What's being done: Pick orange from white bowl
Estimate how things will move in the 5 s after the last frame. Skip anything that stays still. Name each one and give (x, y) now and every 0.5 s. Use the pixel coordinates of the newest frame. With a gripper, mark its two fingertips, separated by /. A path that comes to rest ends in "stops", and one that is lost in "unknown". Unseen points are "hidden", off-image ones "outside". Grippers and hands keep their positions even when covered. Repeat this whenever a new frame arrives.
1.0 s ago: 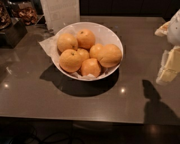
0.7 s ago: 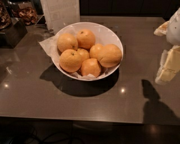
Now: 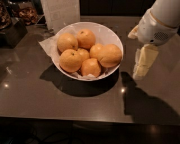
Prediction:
robot gripper: (136, 78)/(128, 37) (136, 78)/(130, 36) (131, 74)/(127, 34) (121, 69)/(117, 32) (112, 68)/(107, 32) (108, 70)/(103, 38) (105, 69)/(102, 43) (103, 67)/(101, 45) (102, 64)/(100, 47) (103, 66)/(101, 47) (107, 70)/(102, 44)

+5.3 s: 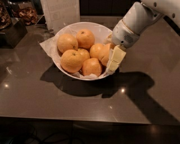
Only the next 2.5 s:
large orange: (111, 55) (110, 55) (110, 55) (110, 53) (111, 50) (111, 49)
robot gripper: (109, 73)/(104, 42) (107, 70)/(103, 44) (104, 66)/(103, 45) (105, 65)/(102, 42) (106, 64)/(101, 40) (106, 63)/(100, 38)

